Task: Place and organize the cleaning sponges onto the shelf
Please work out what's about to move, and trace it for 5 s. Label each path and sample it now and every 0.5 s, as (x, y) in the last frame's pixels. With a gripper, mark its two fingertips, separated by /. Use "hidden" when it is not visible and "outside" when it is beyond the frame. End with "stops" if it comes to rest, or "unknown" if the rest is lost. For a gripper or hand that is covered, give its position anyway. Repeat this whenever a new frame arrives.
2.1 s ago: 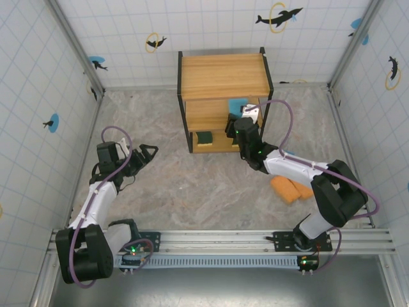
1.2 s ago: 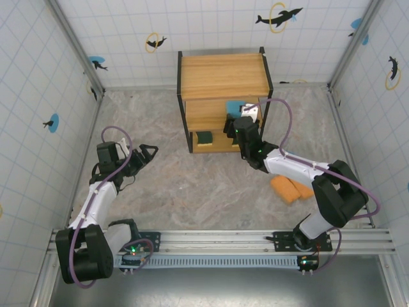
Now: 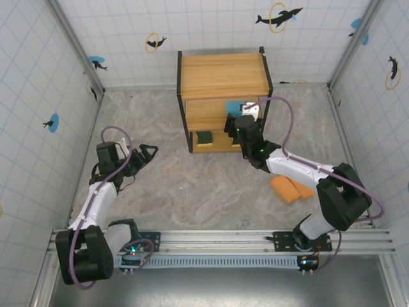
blue sponge: hidden hidden hidden (278, 157) (278, 157) (278, 157) (278, 148) (277, 142) (277, 142) (279, 141) (281, 140)
robot's right gripper: (230, 114)/(249, 116) (232, 113)/(252, 114) (241, 132)/(261, 125) (273, 145)/(298, 143) (280, 152)/(305, 155) (277, 159)/(300, 164) (276, 156)/(297, 163) (272, 135)/(292, 144) (279, 139)/(301, 140) (276, 144)/(298, 149) (277, 138)/(296, 149)

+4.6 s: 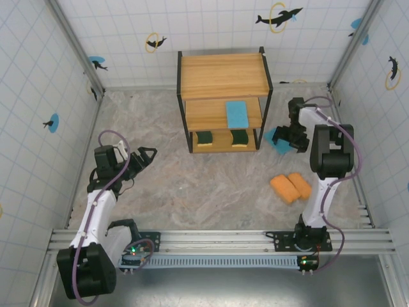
blue sponge: (279, 141) (282, 140) (283, 139) (281, 138) (279, 136) (280, 136) (279, 136) (279, 136) (280, 139) (282, 143) (274, 155)
robot's right gripper: (276, 144)/(297, 152) (277, 138)/(296, 146) (277, 144)/(298, 145) (272, 147)/(293, 146) (267, 149)/(287, 149) (270, 141)/(291, 143) (268, 140)/(289, 144) (270, 140)/(286, 144) (273, 145)/(286, 149) (274, 148)/(287, 152) (267, 163)/(281, 165)

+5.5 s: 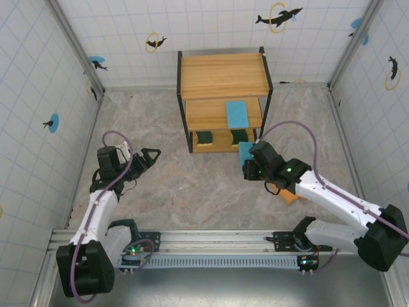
blue sponge: (249, 159) (235, 145) (221, 130) (207, 116) (207, 113) stops
robot's right gripper: (244, 168)/(258, 168) (219, 154)/(234, 153) (208, 141)/(223, 140) (201, 131)/(216, 130) (201, 124)/(216, 123) (199, 119)/(214, 118) (197, 119)/(212, 118) (197, 119)/(213, 118) stops

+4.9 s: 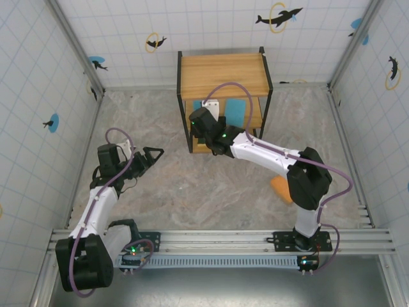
orange sponge: (285, 189) (285, 189) (285, 189) (285, 189) (285, 189) (285, 189) hidden hidden hidden (253, 178) (252, 178)
robot's right gripper: (196, 120)/(216, 119) (195, 121)/(215, 120) (196, 123)/(218, 121) (200, 125)/(224, 120) (231, 143)/(257, 139) (267, 182)/(291, 189) (266, 186)/(288, 194) (257, 180)/(279, 188) (237, 175)/(258, 180) (248, 173)/(270, 178) (283, 176)/(302, 190)

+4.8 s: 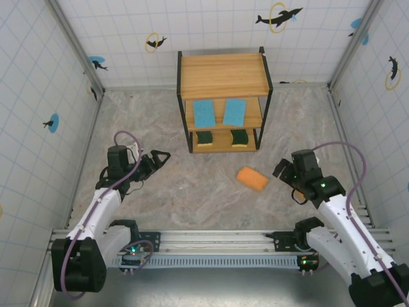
orange sponge: (252, 178) (252, 178) (252, 178) (248, 178) (236, 177) (221, 176) (218, 176) (214, 177) (214, 177) (214, 174) (213, 159)
orange sponge: (301, 185) (298, 183) (295, 180) hidden hidden (300, 173) (300, 173) (300, 173) (300, 173) (300, 173) hidden
robot's left gripper: (158, 165)/(169, 155) (158, 164)/(169, 155) (158, 165)/(169, 155) (158, 165)/(169, 155) (159, 168)/(171, 158) (163, 171)/(175, 162) (172, 181)/(187, 173) (171, 182)/(186, 173) (170, 180)/(185, 172) stops
robot's right gripper: (276, 167)/(297, 180) (282, 180)/(302, 194) (268, 177)/(288, 189) (256, 178)/(276, 186) (227, 177)/(248, 180) (213, 186)/(233, 181) (208, 190)/(226, 183) (210, 187)/(229, 179) (206, 186)/(225, 177) (210, 185)/(221, 180) (209, 169)/(221, 164)

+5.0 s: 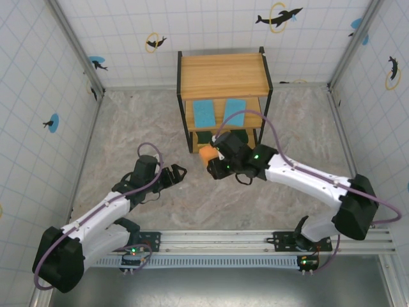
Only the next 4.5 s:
orange sponge: (213, 159) (230, 107) (243, 82) (246, 71) (245, 66) (244, 66) (244, 66) (243, 68) (243, 70) (242, 71)
robot's right gripper: (209, 169)/(221, 164) (223, 118)/(239, 114) (238, 88)/(255, 86) (240, 82)/(256, 79) (241, 76)/(257, 74) (240, 76)/(256, 74) (239, 76)/(255, 74) (237, 76)/(256, 75) (234, 78)/(256, 76) (236, 75)/(264, 72)

